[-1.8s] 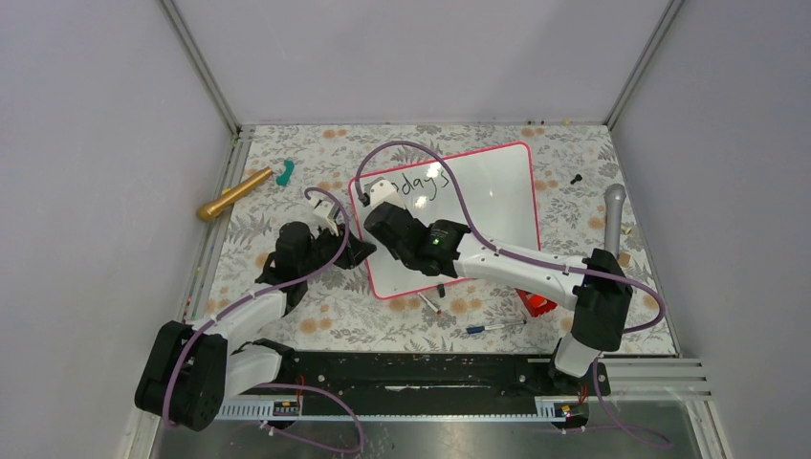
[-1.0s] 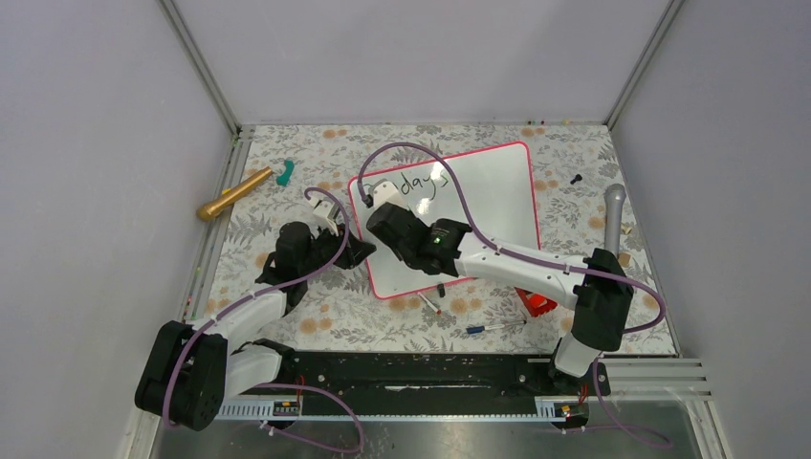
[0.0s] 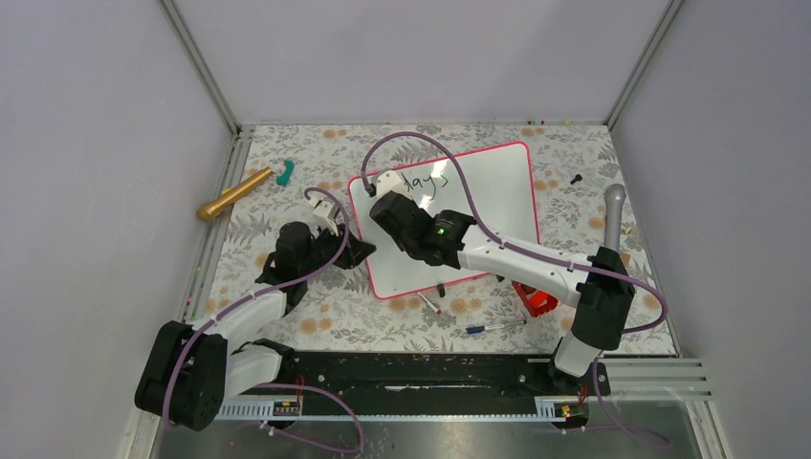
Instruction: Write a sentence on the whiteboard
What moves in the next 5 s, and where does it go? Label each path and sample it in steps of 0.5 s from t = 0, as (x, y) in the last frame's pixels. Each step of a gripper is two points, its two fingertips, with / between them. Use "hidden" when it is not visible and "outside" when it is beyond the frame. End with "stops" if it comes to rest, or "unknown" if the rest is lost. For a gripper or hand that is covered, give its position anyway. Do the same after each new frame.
robot's right gripper: (406, 226)/(408, 224) (406, 230)/(408, 228) (411, 234)/(413, 232) (413, 227)/(415, 225) (427, 219)/(429, 217) (432, 222)/(434, 221) (432, 223)/(434, 222) (431, 220)/(433, 219) (430, 220)/(432, 219) (429, 221)/(431, 219) (425, 224)/(427, 223)

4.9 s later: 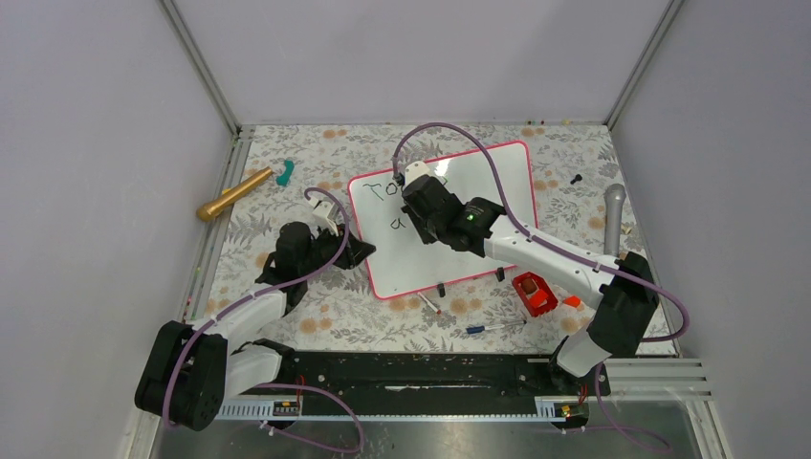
whiteboard marker: (412, 216) (413, 217) (415, 212) (416, 212) (418, 217) (418, 222) (416, 219) (424, 210) (427, 203) stops
robot's right gripper: (425, 224)/(427, 223) (428, 227)/(430, 225) (434, 223)/(436, 221) (432, 218)/(434, 216) (436, 227)/(438, 225) (434, 236)/(436, 235) (428, 234)/(430, 233) (438, 219)/(440, 218) (439, 213)/(441, 212) stops

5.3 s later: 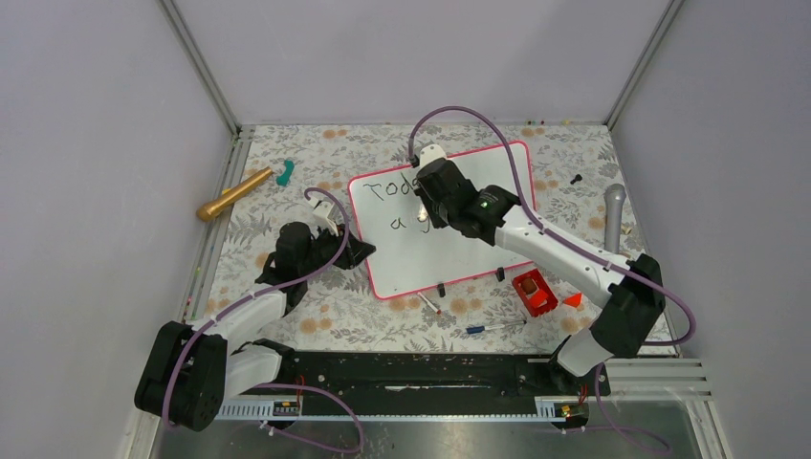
whiteboard marker: (424, 199) (429, 202) (429, 204) (428, 204) (428, 208) (435, 206) (442, 199) stops

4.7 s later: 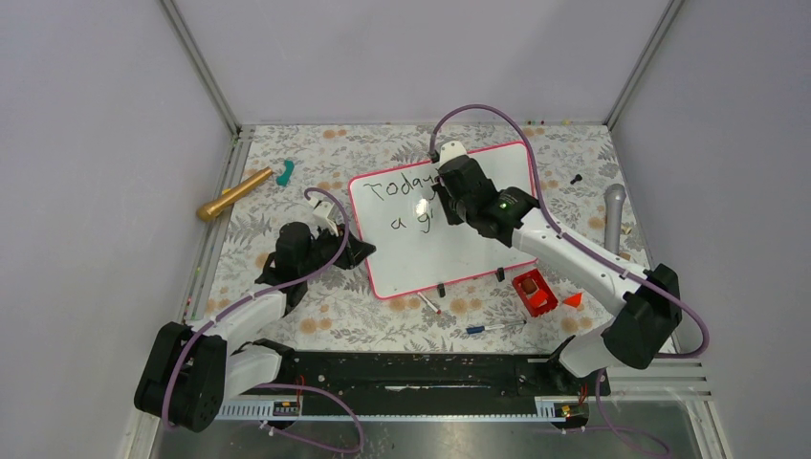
whiteboard marker: (441, 195) (440, 196) (441, 201) (444, 211) (445, 206) (440, 202) (439, 200) (441, 198) (449, 197) stops
robot's right gripper: (451, 205)/(453, 204) (448, 206)/(450, 205) (448, 214)/(450, 212) (452, 227)/(454, 226) (450, 218)/(452, 217) (446, 216)/(448, 215) (445, 213)/(447, 212) (449, 210)/(451, 209) stops

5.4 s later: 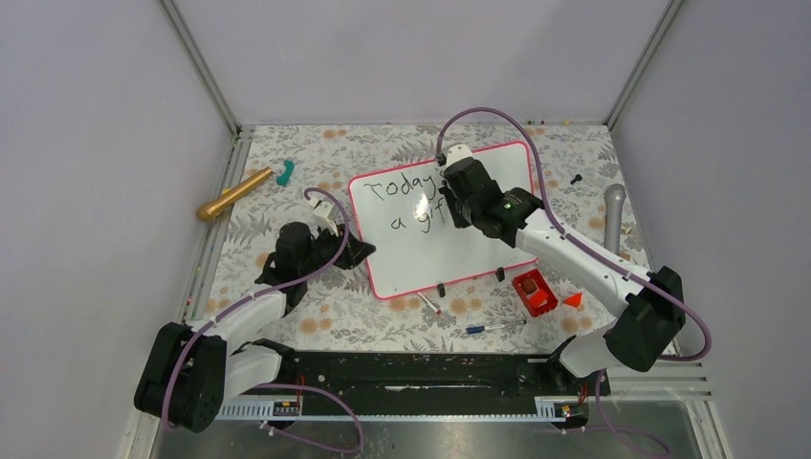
whiteboard marker: (449, 198) (448, 195) (448, 193) (447, 191) (448, 194) (451, 202) (457, 208) (471, 210) (484, 213) (493, 229) (494, 236)
robot's left gripper: (369, 244)/(373, 246) (369, 244)/(373, 246) (369, 244)/(373, 246) (369, 244)/(373, 245) (369, 244)/(373, 246) (369, 244)/(373, 246) (369, 244)/(373, 246) (369, 244)/(373, 246) (360, 240)/(370, 244) (320, 236)/(351, 235) (326, 274)/(352, 262)
robot's right gripper: (459, 209)/(461, 208) (460, 207)/(462, 206) (459, 203)/(461, 202) (456, 202)/(458, 201) (456, 205)/(459, 204) (459, 214)/(461, 213) (462, 220)/(464, 220) (466, 218)/(469, 217) (479, 218)/(481, 217) (486, 225)/(488, 224) (485, 229)/(488, 228)

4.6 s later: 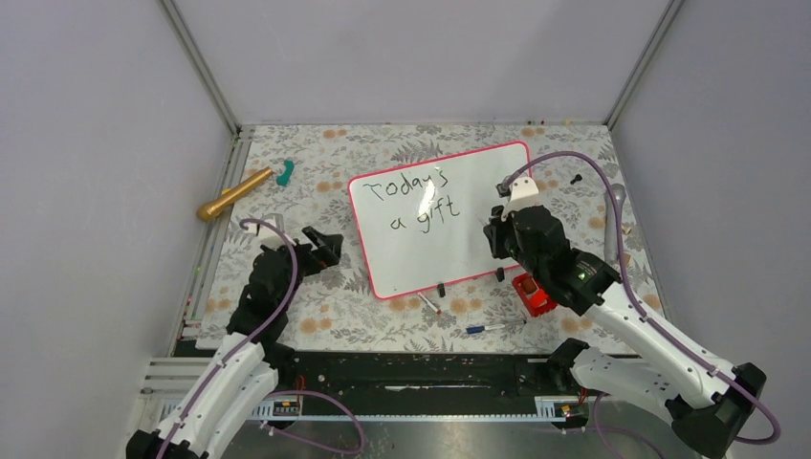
whiteboard marker: (495, 233) (493, 237) (489, 239) (486, 239) (486, 237) (486, 238) (486, 240) (461, 245) (418, 251) (397, 251) (393, 249)
black marker cap: hidden hidden hidden hidden (371, 282) (372, 283) (368, 285) (359, 275) (346, 255) (348, 244) (352, 239)
robot's left gripper: (312, 245)/(340, 236) (334, 281)/(360, 271) (326, 285)/(343, 270) (346, 280)/(363, 263) (356, 283)/(371, 267) (364, 286)/(376, 275) (370, 284)/(371, 283) (337, 285)/(339, 283) (330, 252)/(331, 250) (346, 234)/(346, 232) (349, 230)/(349, 228)
robot's right gripper: (487, 227)/(489, 226) (485, 231)/(488, 230) (485, 232)/(487, 232) (480, 234)/(483, 234) (480, 232)/(482, 231) (481, 232)/(483, 231) (485, 230)/(487, 230) (456, 245)/(458, 244) (410, 251)/(412, 250) (388, 250)/(389, 249) (384, 248)/(385, 246)

